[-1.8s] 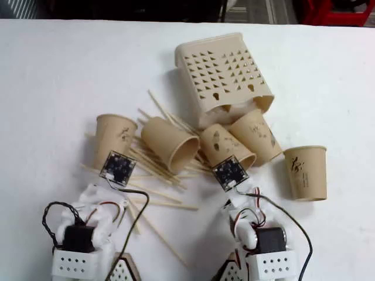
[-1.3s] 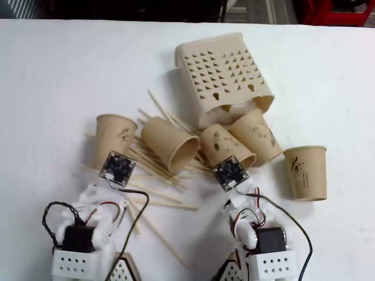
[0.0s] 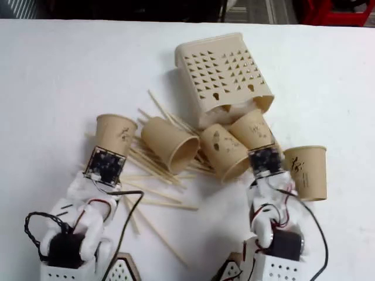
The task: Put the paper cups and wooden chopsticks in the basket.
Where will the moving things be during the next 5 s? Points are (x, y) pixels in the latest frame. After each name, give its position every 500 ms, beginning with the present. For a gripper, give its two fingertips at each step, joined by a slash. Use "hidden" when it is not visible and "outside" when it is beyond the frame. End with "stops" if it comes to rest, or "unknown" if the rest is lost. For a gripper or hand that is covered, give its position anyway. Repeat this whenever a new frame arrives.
beige plastic basket: (223, 81) (223, 81) (223, 81) (223, 81) (216, 75) (209, 68) (204, 70) (211, 67) (217, 64) stops
right gripper: (261, 183)/(268, 181) (276, 162)/(290, 160) (282, 93)/(305, 91) (264, 97)/(285, 94) (255, 92)/(264, 90) (246, 80)/(254, 79) (243, 71)/(251, 71) (250, 63)/(258, 63) (256, 54)/(265, 55) (255, 72)/(268, 65) (249, 106)/(262, 90)

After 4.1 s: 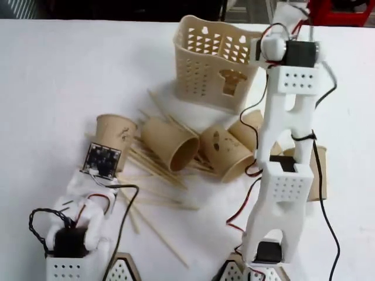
brown paper cup: (227, 152) (227, 152) (227, 152) (226, 152) (221, 152) (223, 139) (231, 102) (239, 55) (242, 33) (241, 47) (240, 56)
left gripper: (108, 181)/(101, 180) (108, 181)/(101, 180) (108, 181)/(101, 180) (108, 181)/(101, 180) (108, 181)/(101, 180) (108, 181)/(101, 180) (108, 181)/(101, 180) (108, 181)/(101, 180) (110, 177)/(98, 177) (115, 166)/(90, 169) (125, 159)/(93, 161)
right gripper: (258, 53)/(267, 54) (255, 76)/(268, 68) (245, 120)/(255, 103) (231, 166)/(235, 146) (230, 162)/(236, 150) (238, 139)/(244, 133) (249, 101)/(256, 97) (259, 59)/(266, 58) (266, 39)/(277, 39) (272, 52)/(289, 53) (275, 73)/(296, 74)

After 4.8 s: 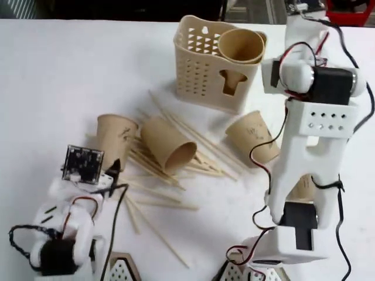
brown paper cup: (240, 56) (240, 56) (240, 56) (240, 56) (240, 56) (240, 56) (240, 56) (240, 56) (240, 56) (241, 53) (243, 49)
brown paper cup: (168, 143) (168, 143) (168, 143) (168, 143) (164, 139) (166, 137) (179, 132) (184, 118) (183, 86) (205, 67) (238, 61)
left gripper: (118, 159)/(86, 165) (136, 158)/(105, 156) (153, 158)/(125, 147) (171, 157)/(144, 138) (166, 154)/(147, 140) (165, 151)/(150, 140) (169, 143)/(161, 137) (169, 132)/(163, 128) (164, 106)/(158, 102) (185, 82)/(179, 78) (220, 67)/(214, 63)
right gripper: (275, 60)/(296, 61) (275, 93)/(296, 94) (276, 125)/(296, 126) (277, 157)/(296, 159) stops

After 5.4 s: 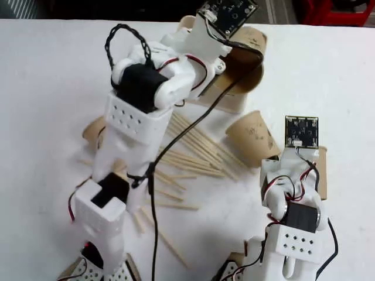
brown paper cup: (243, 60) (247, 63) (245, 53) (238, 51) stops
left gripper: (225, 68)/(219, 64) (230, 69)/(225, 65) (226, 60)/(220, 56) (219, 59)/(214, 55) (221, 52)/(213, 47) (222, 49)/(207, 40) (207, 66)/(176, 46) (184, 95)/(146, 71) (148, 117)/(110, 95) (145, 143)/(108, 129) (136, 156)/(100, 141)
right gripper: (277, 158)/(296, 161) (277, 158)/(296, 161) (277, 158)/(296, 161) (277, 158)/(296, 161) (277, 158)/(296, 161) (278, 158)/(299, 160) (283, 157)/(310, 158) (286, 159)/(320, 163) (295, 167)/(335, 173) (291, 177)/(328, 181) (288, 177)/(322, 180)

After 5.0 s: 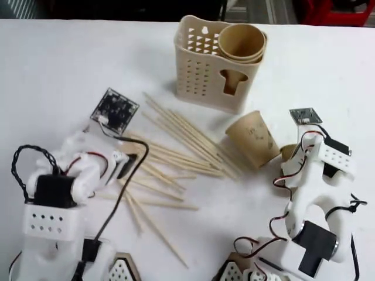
brown paper cup: (304, 169) (323, 120) (304, 34) (284, 29) (265, 25) (249, 23) (246, 31) (244, 39) (243, 42) (243, 44) (242, 46)
left gripper: (136, 156)/(100, 141) (135, 170)/(101, 159) (138, 176)/(108, 173) (137, 175)/(106, 173) (136, 175)/(105, 173) stops
right gripper: (288, 177)/(322, 180) (305, 132)/(339, 127) (274, 55)/(321, 49) (256, 47)/(303, 41) (239, 38)/(286, 33) (225, 32)/(273, 27) (224, 34)/(280, 31) (223, 36)/(287, 35) (229, 75)/(285, 68) (235, 113)/(283, 102) (241, 152)/(281, 136)

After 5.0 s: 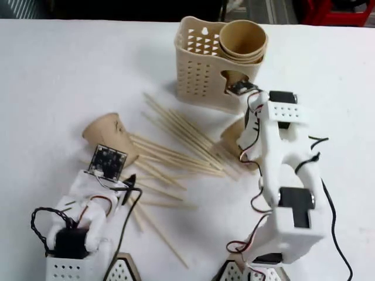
brown paper cup: (249, 141) (243, 145) (247, 95) (251, 45) (248, 30) (243, 23) (232, 16) hidden (297, 52) (297, 58) (297, 66)
right gripper: (241, 152)/(281, 136) (237, 162)/(266, 146) (236, 119)/(271, 103) (235, 76)/(276, 60) (231, 55)/(279, 45) (227, 39)/(282, 38) (227, 35)/(292, 35) (231, 41)/(298, 38) (269, 55)/(346, 58) (283, 64)/(350, 69) (289, 71)/(341, 76)

